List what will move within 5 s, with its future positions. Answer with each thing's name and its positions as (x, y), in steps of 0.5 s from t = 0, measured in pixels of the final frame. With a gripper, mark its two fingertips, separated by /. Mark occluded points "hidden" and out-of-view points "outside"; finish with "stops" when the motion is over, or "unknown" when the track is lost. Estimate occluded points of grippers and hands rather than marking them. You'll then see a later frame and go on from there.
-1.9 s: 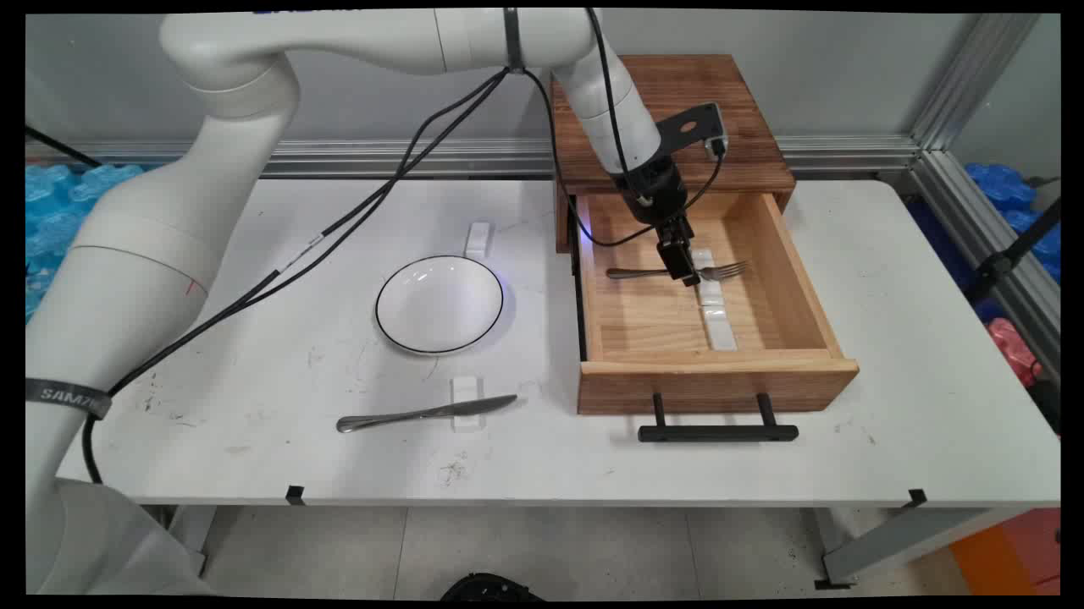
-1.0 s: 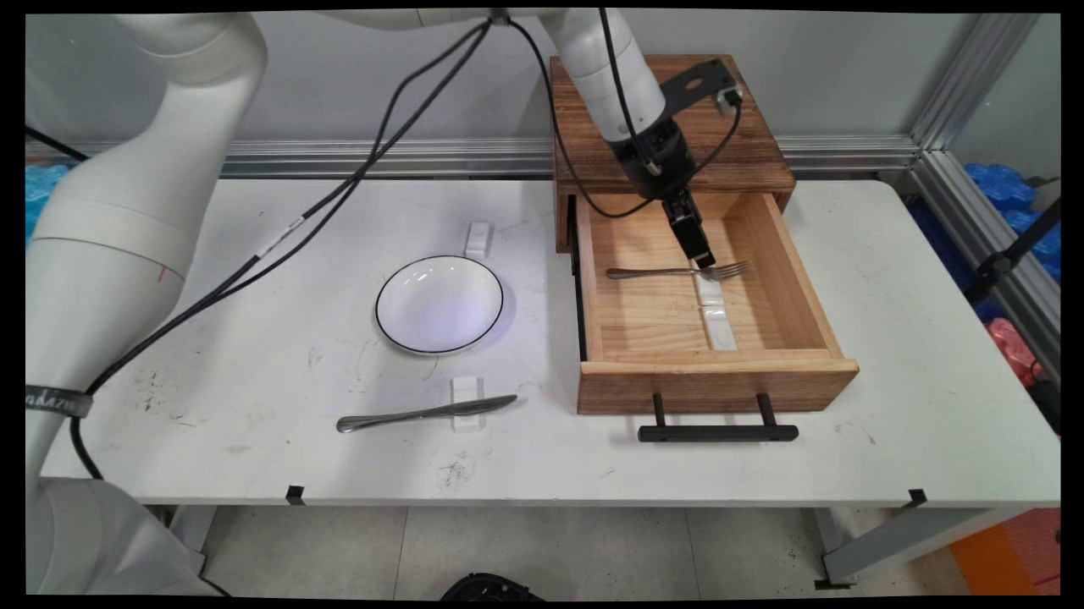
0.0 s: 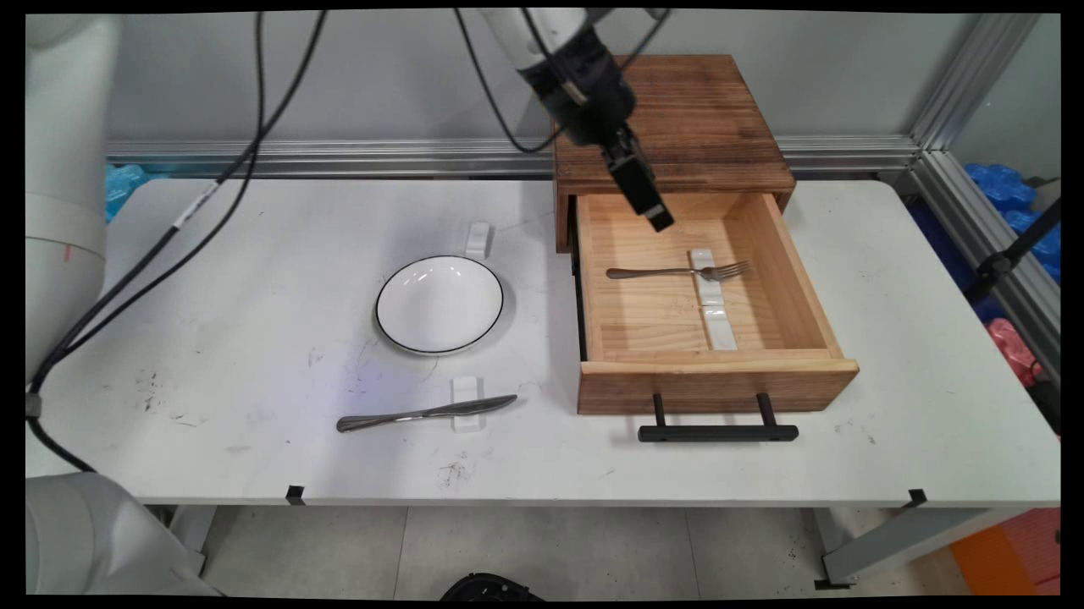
black robot gripper: (662, 225)/(655, 184) (556, 266)/(559, 217) (451, 308)/(462, 250) (373, 360)/(394, 295) (323, 406)/(350, 336) (316, 427)/(340, 355) (343, 429)/(358, 359) (372, 431)/(381, 364) (392, 432)/(400, 366) (406, 434)/(413, 369) (415, 436)/(422, 372)

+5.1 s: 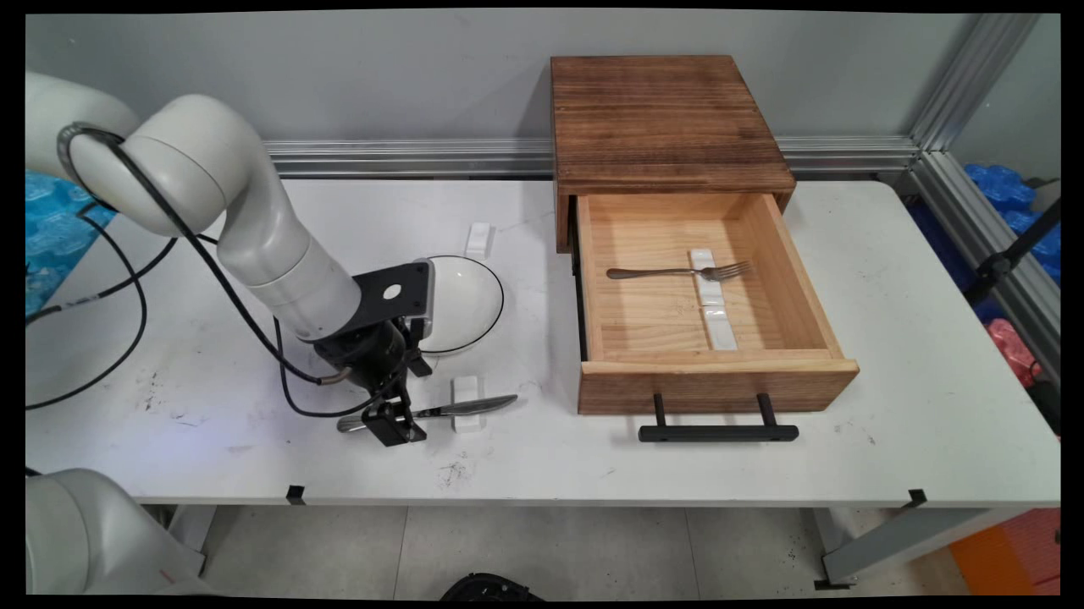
silver table knife: (429, 411) (429, 411) (429, 413) (431, 411) (437, 389) (446, 358) (458, 318) (499, 279) (561, 246) (617, 230) (669, 235)
black robot gripper: (417, 436)/(423, 372) (422, 433)/(429, 383) (428, 425)/(433, 404) (431, 419)/(435, 407) (438, 397)/(441, 385) (448, 368)/(451, 354) (459, 330)/(462, 316) (497, 291)/(500, 277) (560, 260)/(559, 245) (615, 244)/(613, 229) (667, 247)/(666, 233)

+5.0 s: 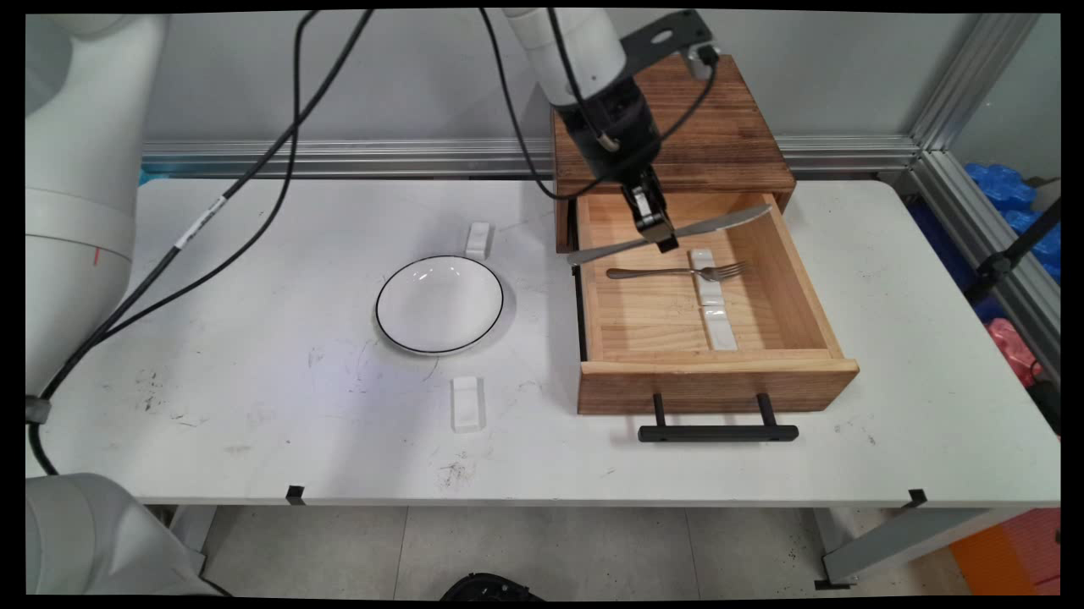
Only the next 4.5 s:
silver table knife: (669, 235) (691, 257) (702, 269) (708, 280) (710, 290) (713, 300) (708, 311) (705, 318) stops
black robot gripper: (667, 247)/(666, 233) (691, 269)/(688, 256) (702, 281)/(699, 268) (707, 292)/(704, 278) (709, 302)/(706, 289) (711, 312)/(708, 299) (710, 323)/(706, 310) (707, 328)/(703, 314) stops

